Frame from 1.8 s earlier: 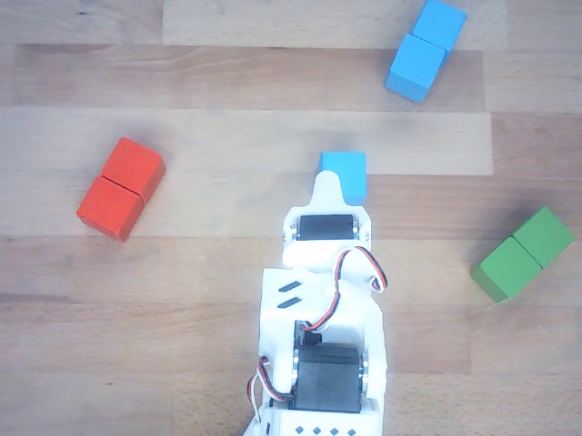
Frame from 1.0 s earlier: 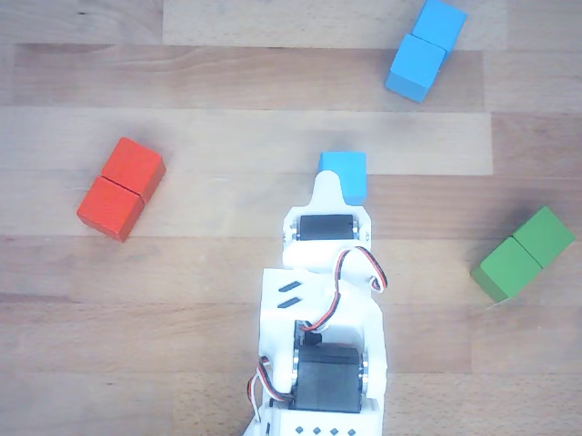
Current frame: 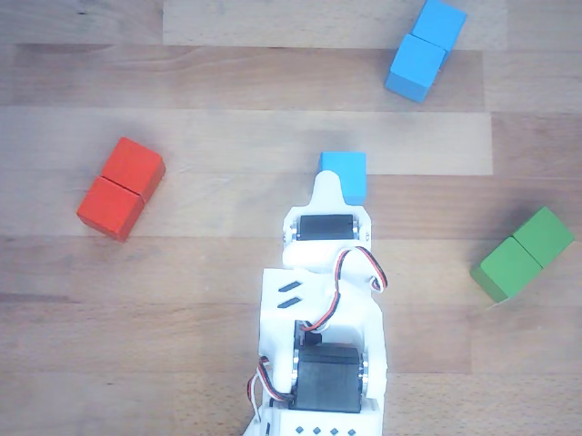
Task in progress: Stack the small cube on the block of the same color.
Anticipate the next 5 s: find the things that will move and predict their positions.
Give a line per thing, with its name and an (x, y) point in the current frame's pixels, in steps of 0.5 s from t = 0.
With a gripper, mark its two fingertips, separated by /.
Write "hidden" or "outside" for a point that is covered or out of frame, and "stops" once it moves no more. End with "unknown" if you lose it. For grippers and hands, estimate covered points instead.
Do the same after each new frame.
white robot gripper: (326, 173)/(326, 183) (330, 158)/(330, 169) (333, 153)/(333, 164) (332, 169)/(332, 185) (332, 186)/(331, 213) (348, 154)/(344, 204) (351, 148)/(347, 201) (352, 147)/(347, 200) (352, 147)/(347, 200) (352, 145)/(348, 198) (353, 140)/(348, 194)

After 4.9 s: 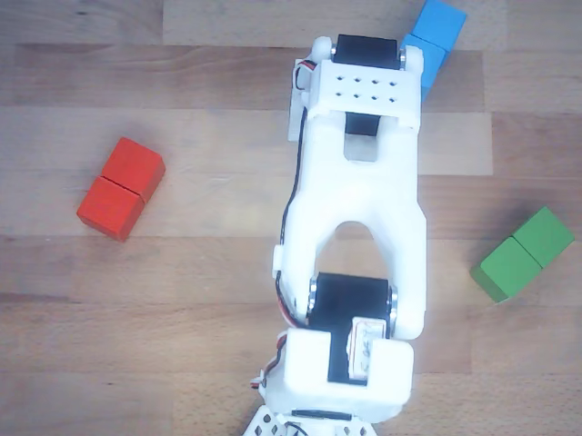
white robot gripper: (353, 142)/(348, 195) (354, 133)/(349, 188) (354, 133)/(349, 188) (352, 149)/(347, 203) (350, 152)/(346, 205) (349, 158)/(346, 204) (348, 163)/(346, 203) (357, 130)/(354, 171) (368, 88)/(364, 132) (405, 33)/(397, 77) (420, 28)/(411, 71)

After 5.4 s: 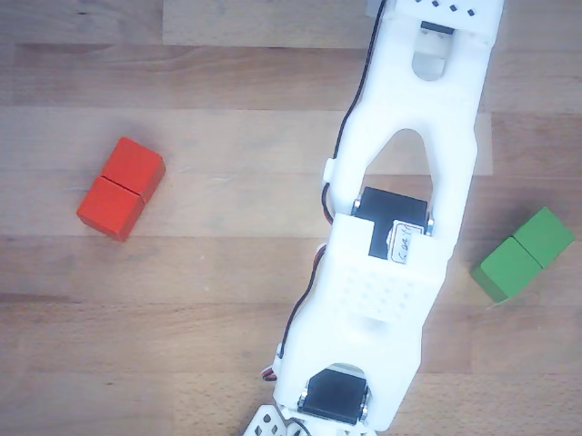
white robot gripper: (428, 32)/(418, 74) (428, 32)/(418, 74) (431, 20)/(418, 74) (447, 20)/(432, 77) (447, 18)/(432, 75) (439, 18)/(426, 74) (426, 18)/(415, 74) (444, 23)/(431, 77) (539, 58)/(512, 109) (501, 116)/(475, 162) (427, 159)/(411, 191)

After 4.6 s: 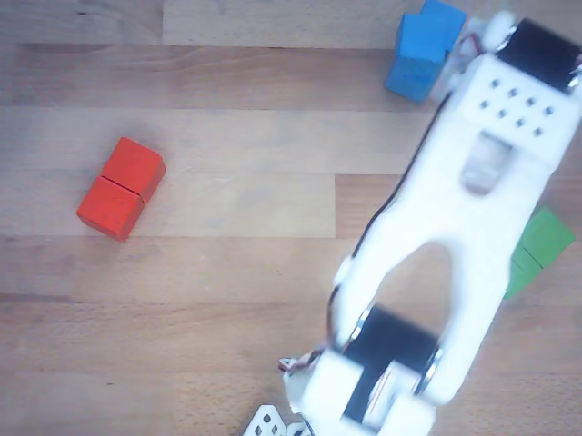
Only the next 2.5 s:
white robot gripper: (493, 128)/(467, 173) (410, 167)/(397, 196) (328, 207)/(326, 219) (311, 217)/(312, 227) stops

